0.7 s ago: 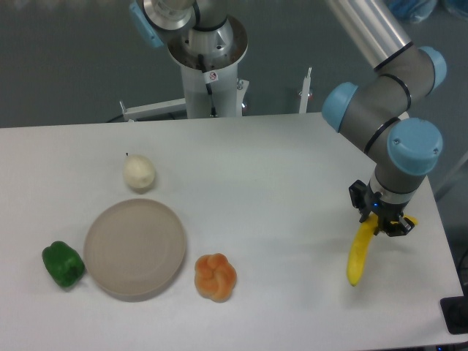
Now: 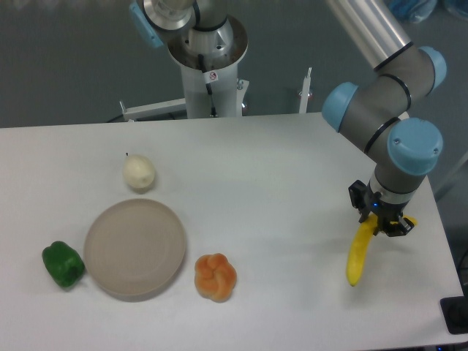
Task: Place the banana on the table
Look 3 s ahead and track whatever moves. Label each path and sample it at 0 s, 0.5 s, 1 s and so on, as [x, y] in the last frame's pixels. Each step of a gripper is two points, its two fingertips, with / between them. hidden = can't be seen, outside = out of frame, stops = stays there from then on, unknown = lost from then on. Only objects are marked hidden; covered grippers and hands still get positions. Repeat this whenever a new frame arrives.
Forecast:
yellow banana: [368, 242] [317, 213] [267, 184] [234, 158] [232, 159] [229, 161] [227, 162]
robot gripper: [377, 234]/[362, 222] [330, 209]/[317, 196] [282, 184]/[273, 170] [247, 162]/[242, 148] [276, 175]/[265, 157] [304, 189]/[287, 166] [354, 222]/[326, 187]

